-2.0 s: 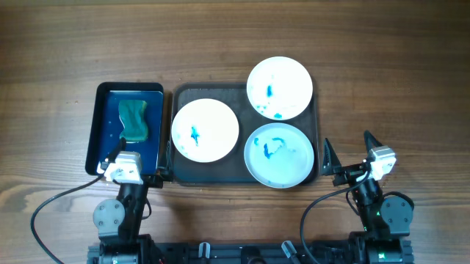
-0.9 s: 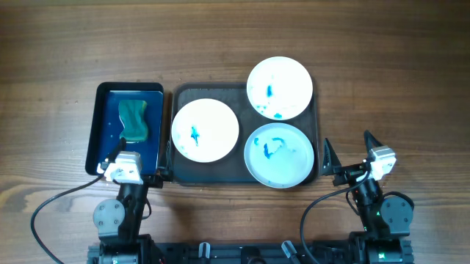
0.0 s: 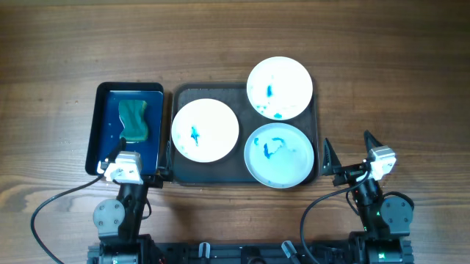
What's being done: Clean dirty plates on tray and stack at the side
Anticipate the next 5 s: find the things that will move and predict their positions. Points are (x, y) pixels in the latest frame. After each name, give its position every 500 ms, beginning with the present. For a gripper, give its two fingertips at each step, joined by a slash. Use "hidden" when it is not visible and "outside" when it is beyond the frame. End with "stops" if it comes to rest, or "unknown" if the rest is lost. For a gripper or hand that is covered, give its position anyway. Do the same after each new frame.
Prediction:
robot's left gripper: (125, 138)/(165, 142) (125, 138)/(165, 142) (125, 138)/(165, 142) (125, 138)/(165, 142) (125, 138)/(165, 142) (125, 138)/(165, 141) (109, 128)/(152, 128) (130, 116)/(168, 116) (127, 133)/(163, 124) (106, 121)/(140, 105) (106, 119)/(139, 103)
robot's right gripper: (326, 139)/(364, 132) (326, 139)/(364, 132) (326, 139)/(364, 132) (326, 139)/(364, 132) (326, 139)/(364, 132) (327, 139)/(365, 132) (332, 122)/(373, 113) (328, 95)/(364, 102) (271, 113)/(307, 110) (234, 113)/(257, 111) (233, 121)/(240, 121)

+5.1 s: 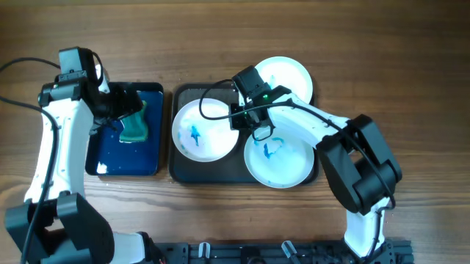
green sponge: (133, 120) (133, 121) (134, 123) (134, 125) (134, 127) (147, 116) (181, 119) (197, 124) (194, 122) (209, 129) (210, 124)
robot's left gripper: (107, 120)/(139, 104) (119, 116)/(136, 109) (133, 117)/(133, 117) (124, 131)/(145, 124) (130, 128)/(138, 125) (132, 113)/(132, 113) (197, 115)/(197, 114) (200, 126)/(200, 126) (197, 118)/(197, 118) (215, 134)/(215, 134) (199, 115)/(200, 115)

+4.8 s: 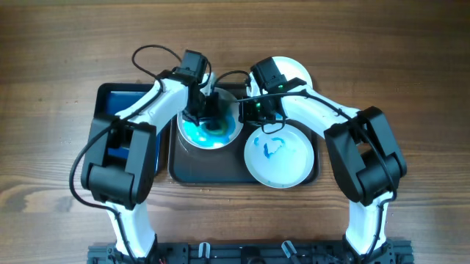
green sponge: (215, 120) (202, 131) (215, 118) (194, 119) (167, 120) (127, 122) (128, 121) (128, 120) (128, 120) (133, 119) (172, 110)
white plate with blue smear: (210, 118) (206, 132) (209, 118) (205, 122) (206, 123) (207, 123) (220, 119) (225, 112) (218, 100) (222, 123) (341, 72)
robot's left gripper: (215, 116)/(215, 116) (200, 131)/(200, 131) (213, 114)/(213, 114) (185, 119)/(186, 119) (159, 110)/(160, 110) (120, 116)/(120, 116) (121, 115)/(121, 115) (124, 113)/(124, 113) (124, 113)/(124, 113) (129, 113)/(129, 112) (170, 106)/(170, 106)
robot's right gripper: (241, 120)/(241, 120) (237, 124)/(237, 124) (241, 119)/(241, 119) (237, 121)/(237, 121) (238, 122)/(238, 122) (234, 124)/(234, 124) (254, 114)/(254, 114) (253, 100)/(254, 100) (234, 95)/(234, 95) (244, 103)/(244, 103) (381, 81)/(381, 81)

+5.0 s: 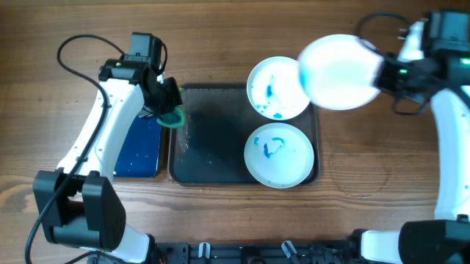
green sponge: (172, 110) (172, 110) (172, 110) (172, 110) (172, 110) (172, 110) (186, 127) (203, 136) (202, 135) (206, 137) (221, 143)
white plate with blue smear: (341, 72) (356, 121) (353, 126) stops
pale blue stained plate: (279, 155) (279, 155) (278, 154) (274, 152) (258, 150) (224, 145) (217, 142) (218, 140) (209, 141) (203, 144) (204, 147)
robot's left gripper: (170, 106)/(170, 106) (170, 106)/(171, 106) (170, 106)/(171, 106) (170, 106)/(171, 106) (170, 106)/(171, 106) (170, 106)/(171, 106) (183, 120)/(183, 120) (209, 134)/(209, 134) (214, 131)/(214, 131) (206, 139)/(207, 139) (225, 145)/(225, 145)
robot's right gripper: (381, 81)/(381, 81) (383, 138)/(388, 142) (347, 125)/(360, 131) (307, 145)/(319, 147) (297, 152)/(297, 152) (256, 145)/(257, 145) (249, 143)/(249, 143) (253, 141)/(253, 141) (247, 142)/(248, 142) (239, 141)/(241, 141) (236, 146)/(236, 146)

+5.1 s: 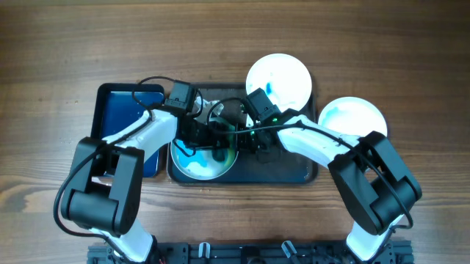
green sponge: (223, 144) (195, 134) (211, 140) (185, 114) (187, 114) (189, 113) stops
pale blue stained plate: (204, 147) (202, 145) (205, 142) (211, 141) (228, 129) (246, 118) (275, 110) (315, 112) (331, 120) (346, 127) (352, 130)
robot's left gripper: (227, 145)/(227, 145) (189, 137)/(189, 137) (213, 134)/(213, 134) (184, 108)/(184, 108) (189, 107)/(190, 107) stops
robot's right gripper: (236, 146)/(236, 146) (235, 146)/(235, 146) (237, 144)/(237, 144) (246, 145)/(247, 145) (283, 127)/(283, 127) (293, 101)/(293, 101) (282, 115)/(283, 115) (382, 134)/(382, 134) (359, 109)/(379, 122) (300, 72)/(313, 72) (307, 77)/(307, 77)

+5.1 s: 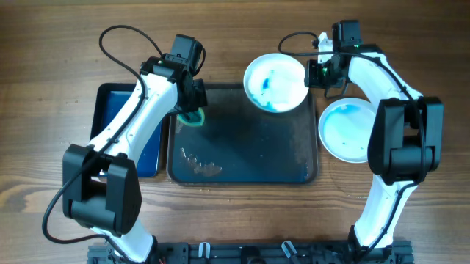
green sponge: (191, 111) (191, 112) (203, 117) (211, 129) (231, 123) (235, 124) (230, 125) (226, 116) (214, 128) (221, 116) (201, 110)
white plate with blue spots: (276, 83) (234, 122) (232, 131) (232, 130) (232, 126) (230, 126) (227, 127) (227, 124) (224, 133) (227, 122) (229, 129)
robot's left gripper: (191, 105)/(191, 105) (190, 106)/(190, 106) (204, 114)/(204, 114) (214, 127)/(214, 127) (241, 130)/(241, 130) (221, 110)/(221, 110) (244, 133)/(244, 133) (215, 109)/(215, 109) (224, 135)/(224, 135) (214, 111)/(214, 111) (198, 106)/(198, 106)
robot's right gripper: (306, 81)/(306, 81) (265, 122)/(265, 122) (263, 134)/(263, 134) (262, 134)/(262, 134) (263, 134)/(264, 134) (260, 131)/(261, 131) (258, 133)/(258, 133) stops

